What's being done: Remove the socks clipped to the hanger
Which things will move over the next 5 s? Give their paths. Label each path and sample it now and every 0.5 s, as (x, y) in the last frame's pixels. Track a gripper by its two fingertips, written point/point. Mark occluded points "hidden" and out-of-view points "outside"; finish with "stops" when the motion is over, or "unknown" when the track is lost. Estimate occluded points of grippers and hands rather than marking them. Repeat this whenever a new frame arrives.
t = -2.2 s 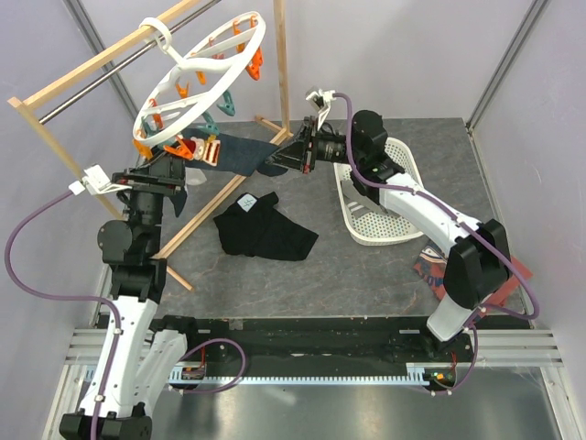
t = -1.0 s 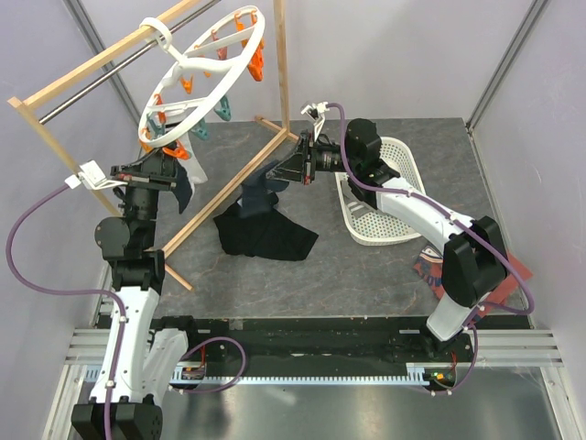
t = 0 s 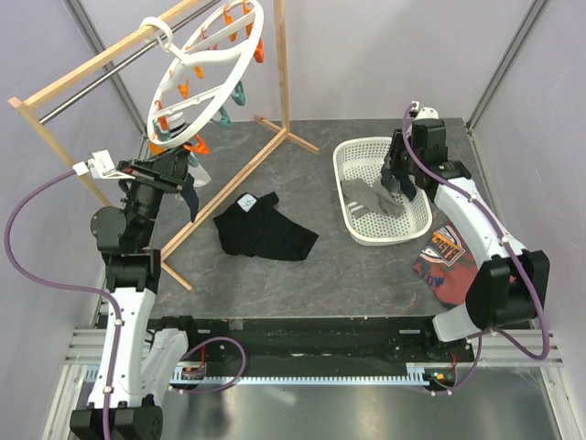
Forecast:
white round clip hanger: (205, 73) (206, 73) (205, 73) (205, 73) (200, 78) (195, 83) (198, 80) (202, 76) stops
navy sock with Santa motif: (399, 181) (389, 200) (384, 207) stops
navy sock: (187, 186) (190, 185) (189, 186) (187, 184) (187, 179) (188, 174) (196, 173) (207, 174) (214, 174) (215, 174) (224, 181)
white sock with black stripes: (190, 157) (190, 157) (190, 158) (189, 158) (185, 170) (180, 179) (181, 184) (185, 191) stops
robot's left gripper: (180, 144)/(187, 143) (181, 149)/(189, 148) (180, 149)/(189, 148) (181, 148)/(189, 146) (179, 148)/(189, 147) (164, 159)/(176, 157) (151, 166)/(164, 163) (152, 163)/(164, 160) (168, 160)/(177, 156) (176, 158)/(184, 153) (181, 151)/(182, 150)
robot's right gripper: (385, 159)/(398, 160) (346, 159)/(364, 155) (243, 176)/(263, 164) (177, 201)/(199, 184) (182, 181)/(182, 181) (182, 167)/(182, 167) (189, 176)/(189, 176) (206, 175)/(206, 175) (216, 176)/(216, 176) (216, 179)/(216, 179) (216, 181)/(216, 181)

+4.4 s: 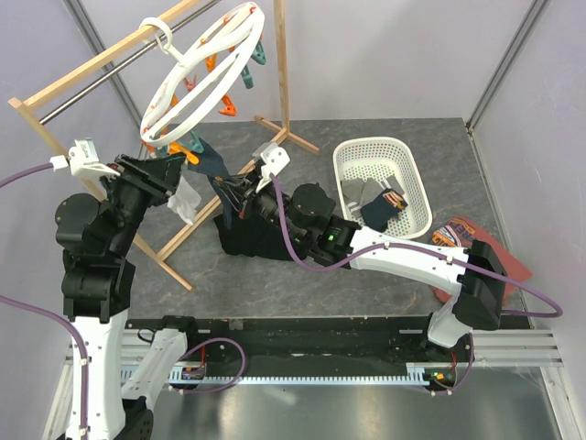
navy sock: (213, 173) (223, 180) (245, 181) (362, 150) (373, 196) stops
white sock with black stripes: (183, 192) (185, 192) (187, 191) (191, 191) (184, 198) (189, 195) (187, 197) (187, 196) (209, 177) (230, 158) (239, 153)
white sock with black stripes: (180, 190) (182, 190) (184, 190) (187, 189) (181, 194) (186, 193) (184, 194) (183, 194) (183, 192) (188, 191) (197, 191)
robot's left gripper: (175, 158)/(182, 153) (180, 153)/(184, 150) (184, 149)/(185, 148) (184, 152)/(185, 151) (185, 153)/(186, 152) (190, 155)/(191, 155) (190, 155)/(191, 154) (189, 156)/(194, 155) (182, 164)/(195, 159) (181, 171)/(197, 167) (179, 167)/(195, 164)
robot's right gripper: (216, 179)/(216, 179) (216, 181)/(216, 181) (239, 183)/(239, 183) (370, 145)/(372, 145) (368, 168)/(396, 168) (274, 171)/(295, 155) (190, 203)/(207, 180) (192, 186)/(192, 186) (216, 169)/(216, 169) (239, 151)/(239, 151) (253, 140)/(253, 140)

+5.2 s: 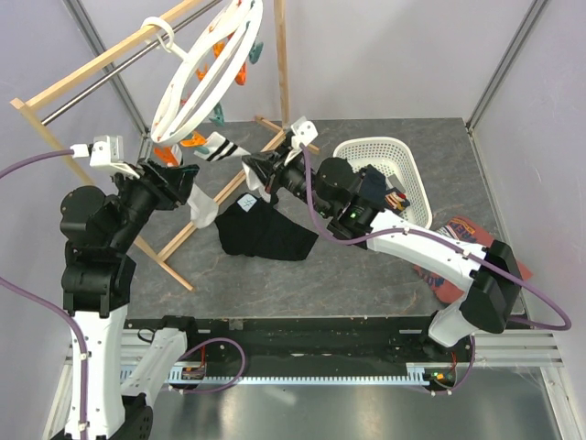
white round clip hanger: (207, 69) (206, 70) (204, 74) (202, 77) stops
white sock with black stripes: (236, 160) (225, 181) (207, 190) (199, 191) (195, 188) (194, 188) (195, 192) (192, 196) (188, 197) stops
white sock with black stripes: (197, 192) (190, 189) (186, 193) (178, 191) (181, 192) (179, 191) stops
robot's left gripper: (181, 167)/(196, 165) (183, 184)/(198, 181) (160, 166)/(173, 162) (161, 160)/(170, 158) (152, 162)/(162, 159) (149, 167)/(158, 164) (153, 155)/(163, 152) (162, 150)/(171, 148) (160, 146)/(172, 143) (158, 148)/(172, 146) (154, 148)/(171, 147)
robot's right gripper: (245, 155)/(245, 155) (233, 180)/(233, 180) (213, 194)/(213, 194) (202, 196)/(202, 196) (201, 191)/(201, 191) (200, 191)/(200, 191) (199, 194)/(199, 194) (193, 199)/(193, 199) (191, 202)/(191, 202) stops

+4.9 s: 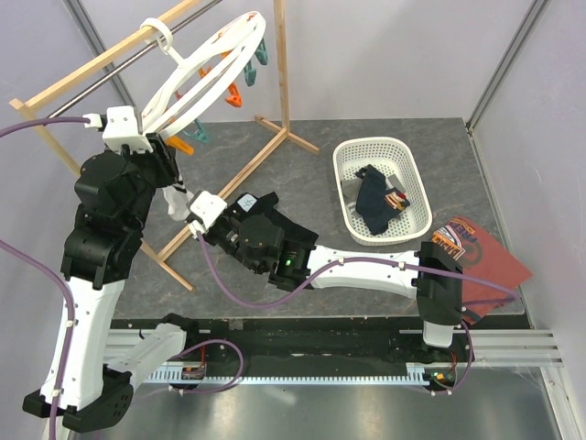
white round clip hanger: (201, 78) (203, 76) (204, 74) (205, 74) (201, 77) (193, 83) (187, 87) stops
white sock with black stripes: (187, 199) (187, 199) (192, 210) (290, 179) (359, 157) (375, 168) (375, 179) stops
white sock with black stripes: (175, 190) (178, 190) (181, 191) (185, 195) (188, 200) hidden hidden (174, 141) stops
robot's left gripper: (154, 148)/(171, 147) (160, 147)/(165, 147) (160, 146)/(166, 146) (167, 148)/(173, 148) (179, 152)/(190, 153) (195, 159)/(207, 162) (196, 157)/(209, 160) (191, 152)/(205, 155) (165, 146)/(182, 148) (131, 146)/(150, 145) (126, 158)/(148, 157)
robot's right gripper: (189, 203)/(189, 203) (188, 205)/(188, 205) (196, 213)/(196, 213) (302, 166)/(302, 166) (378, 150)/(388, 149) (340, 152)/(364, 148) (236, 190)/(256, 176) (202, 170)/(223, 154) (191, 168)/(214, 150) (178, 183)/(199, 164) (163, 177)/(189, 151)

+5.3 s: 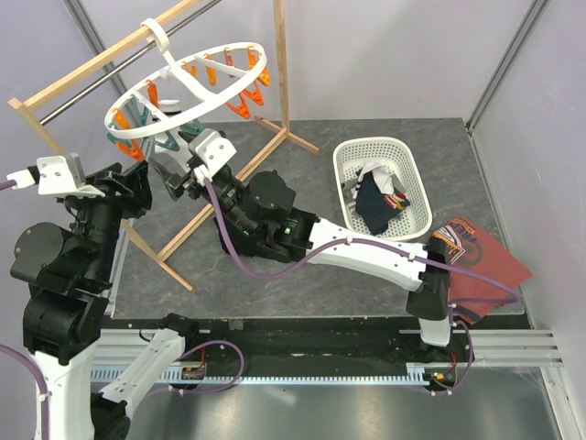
white round clip hanger: (186, 90) (186, 89) (188, 88) (195, 82) (196, 80) (200, 75) (198, 76) (196, 79) (198, 78) (205, 71) (205, 71)
white sock with black stripes: (177, 139) (169, 138) (162, 144) (168, 167) (175, 172) (173, 201) (171, 188) (171, 178) (175, 177) (182, 186) (178, 181)
robot's left gripper: (121, 162)/(144, 160) (114, 168)/(137, 164) (115, 167)/(140, 165) (133, 150)/(161, 160) (144, 139)/(172, 154) (158, 124)/(183, 140) (155, 108)/(183, 127) (158, 103)/(186, 122) (177, 105)/(188, 115) stops
robot's right gripper: (151, 158)/(178, 132) (148, 151)/(162, 139) (173, 130)/(180, 125) (219, 88)/(227, 85) (236, 81)/(243, 78) (236, 79)/(242, 76) (230, 85)/(236, 82) (224, 91)/(230, 88) (220, 96)/(226, 92) (215, 117)/(240, 100) (202, 156)/(226, 141)

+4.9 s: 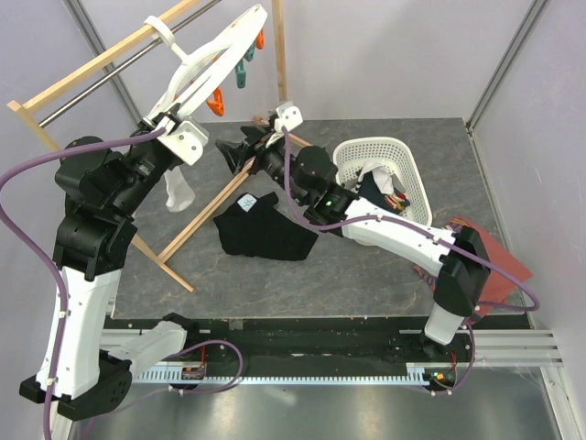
white round clip hanger: (205, 71) (205, 71) (206, 68) (199, 77) (195, 82) (194, 83) (195, 83) (195, 83) (194, 84) stops
white sock with black stripes: (177, 181) (179, 180) (173, 181) (171, 193) (173, 191) (192, 189) (199, 190) (200, 190) (201, 192) (214, 210) (286, 213)
robot's left gripper: (181, 106)/(186, 111) (181, 106)/(186, 111) (181, 106)/(187, 111) (159, 105)/(188, 125) (113, 122)/(152, 133) (126, 148)/(152, 148) (141, 155)/(159, 146) (159, 158)/(177, 150) (165, 144)/(176, 139) (168, 139)/(168, 139) (160, 172)/(194, 167)
robot's right gripper: (217, 142)/(240, 128) (170, 196)/(193, 181) (159, 180)/(176, 172) (167, 183)/(167, 183) (166, 187)/(166, 187) (191, 187)/(191, 187) (197, 190)/(197, 190) (197, 191)/(197, 191) (197, 192)/(197, 192) (202, 197)/(202, 197) (286, 198)/(286, 198)

